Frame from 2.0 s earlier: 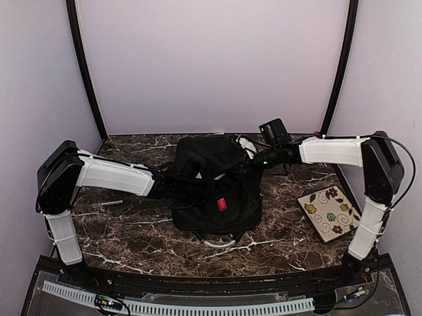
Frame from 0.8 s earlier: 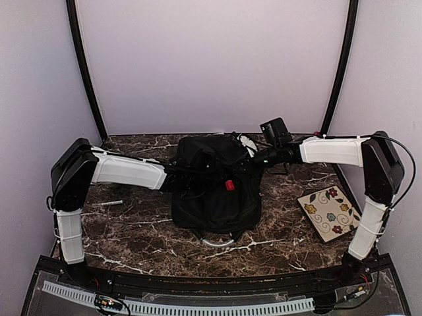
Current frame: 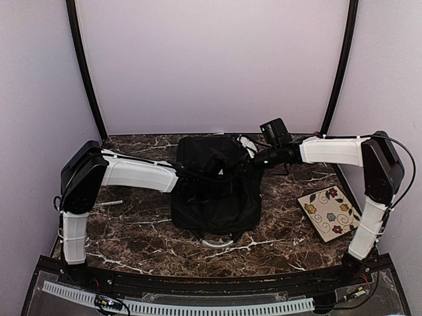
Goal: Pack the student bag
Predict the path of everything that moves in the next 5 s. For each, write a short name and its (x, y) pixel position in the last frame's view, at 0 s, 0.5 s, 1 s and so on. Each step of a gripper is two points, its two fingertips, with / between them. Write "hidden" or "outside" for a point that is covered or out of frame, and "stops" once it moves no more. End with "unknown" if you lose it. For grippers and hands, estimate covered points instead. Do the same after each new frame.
white pen with green end: (109, 203) (109, 203) (109, 203) (109, 203) (109, 203) (109, 203) (109, 203) (109, 203) (109, 202) (122, 209) (141, 227)
robot's left gripper: (233, 189)/(233, 189) (220, 183)/(220, 183) (225, 189)/(231, 190) (165, 194)/(186, 200) (100, 200)/(118, 191) (99, 207)/(107, 196) (97, 209)/(101, 197) (101, 210)/(104, 200) (108, 204)/(109, 201) (121, 212)/(122, 209) (140, 226)/(142, 225)

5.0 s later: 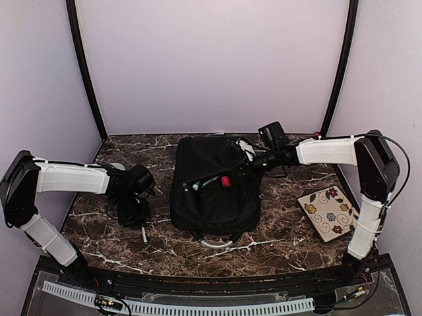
white pen with green end: (143, 228) (159, 228) (157, 226) (142, 240) (133, 248) (133, 248) (133, 247) (134, 241) (144, 235) (153, 228) (170, 206)
robot's left gripper: (142, 227)/(144, 226) (172, 215)/(175, 216) (178, 197)/(181, 198) (170, 209)/(174, 210) (130, 240)/(144, 234) (127, 250)/(137, 240) (127, 251)/(134, 241) (131, 243)/(135, 237) (146, 233)/(149, 230) (150, 228)/(152, 226) (171, 195)/(174, 194)

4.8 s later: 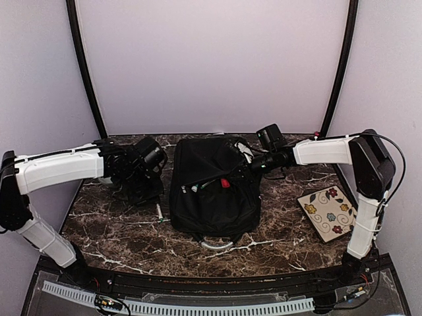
black backpack: (215, 188) (215, 188) (215, 188) (215, 188) (214, 188) (213, 188) (213, 188) (213, 188) (209, 190) (204, 193) (204, 193)
black marker with red cap: (224, 178) (224, 178) (224, 178) (223, 178) (222, 177) (222, 177) (222, 177) (222, 178) (218, 184) (212, 192) (211, 193)
white pen with green end: (158, 206) (195, 207) (216, 204) (212, 194) (211, 184) (213, 179) (214, 179) (214, 180) (211, 183) (205, 187) (205, 188)
robot's left gripper: (156, 203)/(159, 202) (207, 198)/(209, 198) (217, 204)/(220, 203) (211, 194)/(213, 193) (209, 182)/(211, 180) (210, 177)/(211, 175) (207, 181)/(212, 174) (207, 183)/(207, 183) (195, 183)/(200, 183) (159, 188)/(170, 186) (147, 184)/(159, 180)
robot's right gripper: (228, 178)/(228, 178) (228, 179)/(228, 178) (228, 179)/(228, 179) (228, 179)/(228, 179) (227, 176)/(227, 176) (226, 175)/(227, 175) (226, 175)/(227, 175) (227, 176)/(227, 176) (227, 178)/(227, 177) (217, 199)/(218, 190) (229, 207)/(229, 197)

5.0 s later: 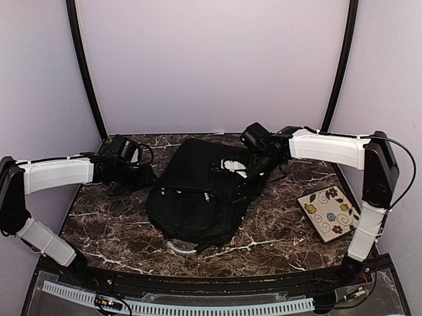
black backpack: (204, 193) (206, 194) (218, 197) (224, 198) (226, 198) stops
robot's left gripper: (147, 185)/(159, 181) (161, 195)/(162, 194) (187, 216)/(189, 215) (181, 214)/(188, 210) (190, 213)/(191, 213) (194, 207)/(195, 207) (198, 207)/(198, 206) stops
robot's right gripper: (230, 203)/(230, 194) (231, 186)/(235, 179) (243, 168)/(248, 161) (225, 172)/(228, 162) (214, 201)/(216, 190) (206, 212)/(208, 202) (203, 217)/(205, 205) (203, 214)/(206, 206) (208, 204)/(208, 204) (206, 212)/(208, 205) (204, 216)/(206, 207)

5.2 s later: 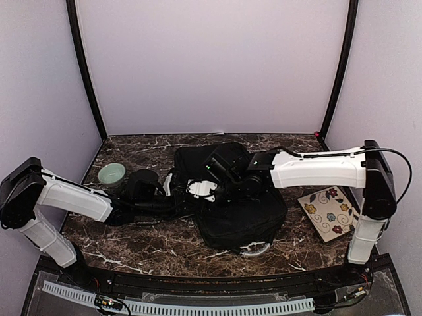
robot's left gripper: (199, 207)/(200, 206) (200, 206)/(200, 206) (199, 205)/(200, 205) (196, 207)/(196, 207) (197, 209)/(197, 209) (197, 215)/(203, 212) (204, 214)/(205, 214) (205, 211)/(206, 210) (207, 206)/(208, 205) stops
robot's right gripper: (204, 214)/(206, 204) (203, 206)/(204, 204) (209, 200)/(209, 199) (232, 187)/(232, 187) (227, 193)/(230, 189) (215, 215)/(219, 210) (218, 209)/(219, 208) (221, 202)/(223, 196) (218, 203)/(222, 183) (216, 217)/(217, 199) (220, 211)/(222, 197)

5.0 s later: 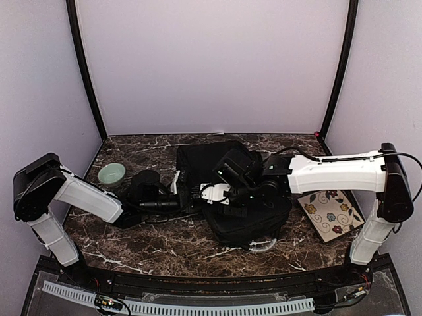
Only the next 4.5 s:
robot's left gripper: (209, 203)/(209, 203) (209, 203)/(209, 202) (209, 202)/(209, 202) (207, 203)/(208, 203) (206, 205)/(207, 204) (205, 206)/(206, 206) (205, 206)/(206, 205) (193, 195)/(199, 195) (149, 160)/(174, 167) (117, 149)/(145, 156)
robot's right gripper: (221, 210)/(222, 197) (222, 202)/(223, 197) (224, 198)/(224, 197) (244, 187)/(244, 187) (264, 182)/(264, 182) (270, 183)/(270, 183) (270, 183)/(271, 183) (277, 159)/(283, 157) (292, 143)/(312, 138) (306, 143)/(328, 141)

